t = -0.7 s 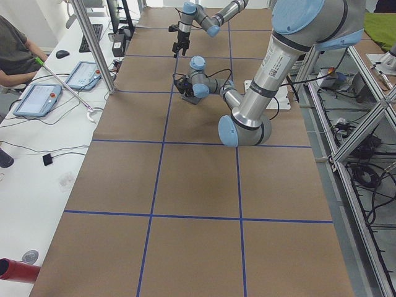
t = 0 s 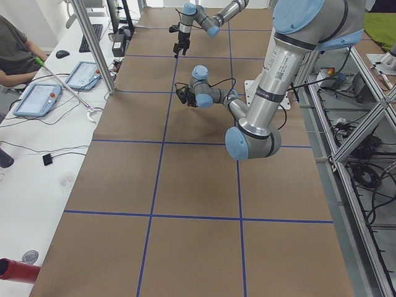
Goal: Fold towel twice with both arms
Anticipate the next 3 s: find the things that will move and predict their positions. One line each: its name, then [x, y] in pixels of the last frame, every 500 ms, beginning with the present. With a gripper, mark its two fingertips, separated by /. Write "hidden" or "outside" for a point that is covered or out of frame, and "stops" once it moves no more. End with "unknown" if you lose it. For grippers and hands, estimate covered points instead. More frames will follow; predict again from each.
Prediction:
robot's left gripper: [189, 105]/[189, 105] [183, 104]/[183, 103] [185, 125]/[180, 112] [188, 163]/[191, 146] [197, 185]/[203, 167] [197, 194]/[200, 173] [192, 192]/[195, 172]
robot's right gripper: [177, 60]/[184, 57] [174, 54]/[182, 52] [180, 42]/[185, 39] [191, 23]/[192, 19] [198, 14]/[197, 9] [195, 10]/[194, 5] [196, 10]/[195, 5]

